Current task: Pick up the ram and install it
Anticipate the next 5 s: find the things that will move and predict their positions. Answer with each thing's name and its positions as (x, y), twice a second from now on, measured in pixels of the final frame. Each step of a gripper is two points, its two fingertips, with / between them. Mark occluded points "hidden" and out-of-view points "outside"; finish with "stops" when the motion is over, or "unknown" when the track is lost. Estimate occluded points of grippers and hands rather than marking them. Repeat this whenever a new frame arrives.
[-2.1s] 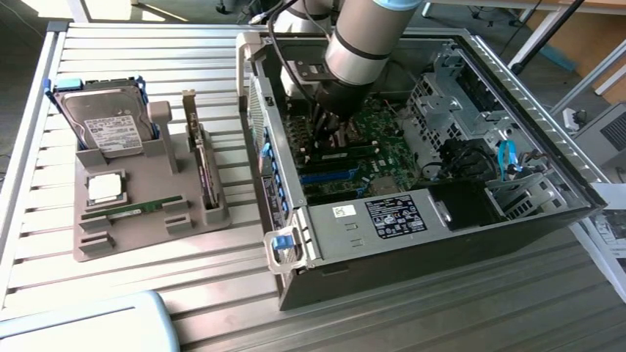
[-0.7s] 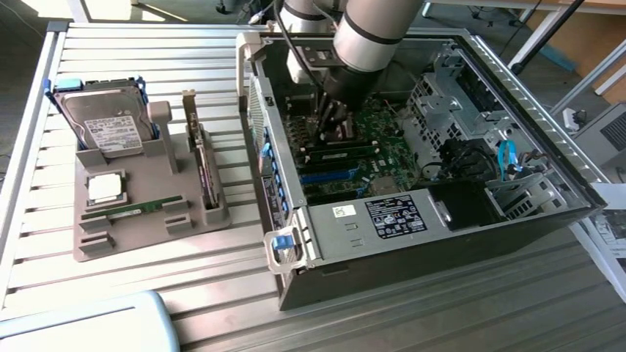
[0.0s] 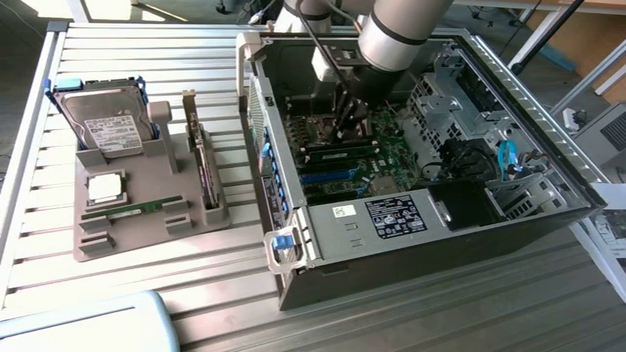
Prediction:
black two-finger robot gripper: (332, 139)/(336, 138) (340, 136)/(345, 135) (348, 133)/(352, 132) (353, 131)/(358, 130) (359, 128)/(364, 127) (364, 126)/(369, 125) (370, 124)/(375, 123) (376, 122)/(381, 121) (382, 121)/(387, 120) (388, 120)/(393, 119) (394, 120)/(399, 119)

